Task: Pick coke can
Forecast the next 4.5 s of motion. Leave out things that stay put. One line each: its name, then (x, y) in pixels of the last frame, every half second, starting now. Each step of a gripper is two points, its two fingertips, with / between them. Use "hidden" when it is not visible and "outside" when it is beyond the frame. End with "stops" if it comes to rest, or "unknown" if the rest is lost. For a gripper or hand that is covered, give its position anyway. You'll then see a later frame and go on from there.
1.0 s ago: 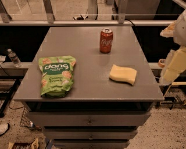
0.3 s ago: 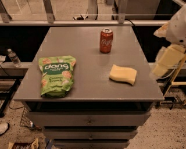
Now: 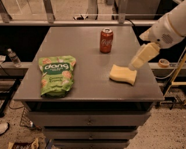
red coke can: (106, 41) (106, 41) (106, 41) (106, 41) (106, 41) (106, 41) (106, 41) (107, 39) (108, 36) (108, 31)
robot gripper: (130, 69)/(140, 37) (116, 63)/(129, 36) (114, 63)/(128, 37) (107, 55)/(121, 33) (101, 47)/(113, 30) (97, 44)/(110, 30) (95, 43)/(108, 30) (99, 38)/(105, 31) (101, 34)/(106, 27) (101, 30)/(106, 23)

